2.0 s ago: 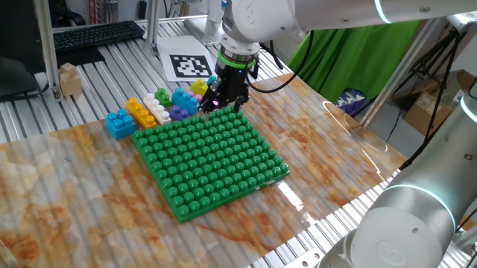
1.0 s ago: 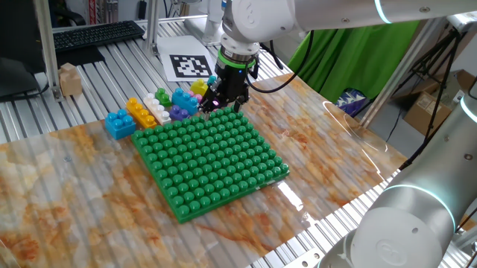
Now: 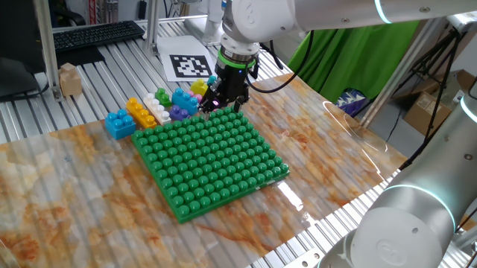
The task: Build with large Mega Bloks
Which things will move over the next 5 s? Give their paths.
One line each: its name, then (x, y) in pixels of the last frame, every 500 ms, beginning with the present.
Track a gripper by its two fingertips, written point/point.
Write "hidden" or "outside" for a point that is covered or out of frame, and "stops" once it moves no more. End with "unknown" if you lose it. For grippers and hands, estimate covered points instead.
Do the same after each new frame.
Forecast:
gripper: (205, 121)/(234, 113) (205, 121)/(234, 114) (212, 123)/(226, 121) (218, 123)/(218, 123) (216, 126)/(216, 126) (209, 130)/(209, 130) (195, 130)/(195, 130) (183, 125)/(183, 125) (177, 122)/(177, 122) stops

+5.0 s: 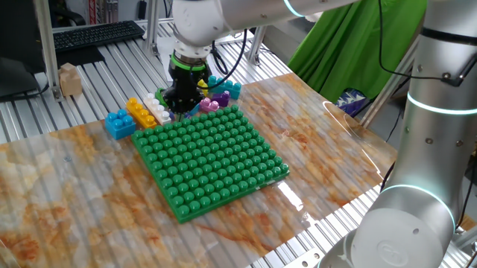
gripper: (177, 122)/(177, 122) (177, 121)/(177, 121) (177, 121)/(177, 121) (173, 121)/(180, 120) (159, 111)/(171, 110) (156, 109)/(168, 107) (154, 107)/(166, 106) (154, 107)/(165, 105) (156, 107)/(163, 106) (154, 107)/(165, 105) (153, 108)/(164, 107)

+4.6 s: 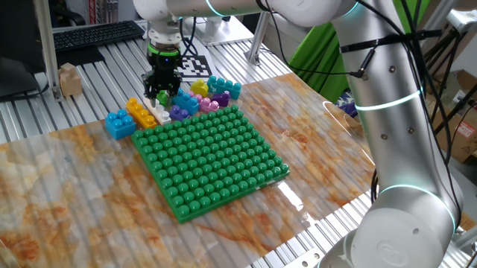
long white block: (157, 109) (157, 110) (158, 110) (161, 107) (164, 103) (167, 102) (169, 109) (173, 121) (177, 130) (179, 136) (180, 139)
gripper: (154, 107)/(166, 106) (152, 110)/(163, 108) (150, 113)/(161, 111) (151, 113)/(160, 112) (154, 108)/(162, 107) (160, 102)/(168, 101) (162, 111)/(171, 110) (167, 123)/(176, 122) (171, 134)/(179, 132) (173, 138)/(181, 135) (175, 141)/(183, 139)

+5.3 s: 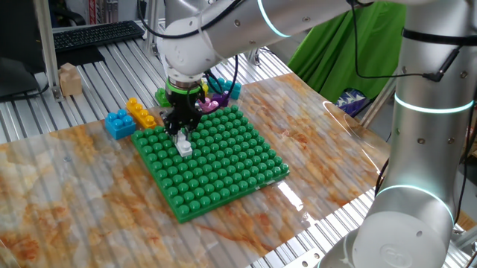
long white block: (181, 141) (181, 142) (181, 144) (180, 147) stops
gripper: (176, 142)/(184, 140) (175, 143)/(184, 141) (176, 146)/(184, 144) (174, 150)/(183, 148) stops

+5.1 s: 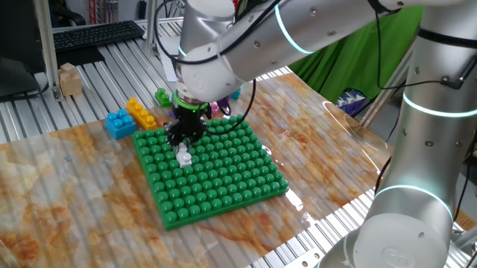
gripper: (176, 153)/(184, 151) (175, 153)/(184, 151) (175, 153)/(183, 152) (173, 153)/(185, 152) (168, 153)/(191, 150) (170, 153)/(190, 152) (179, 151)/(187, 150) (179, 147)/(184, 147) (181, 145)/(181, 145) (180, 144)/(180, 144) (179, 141)/(179, 141)

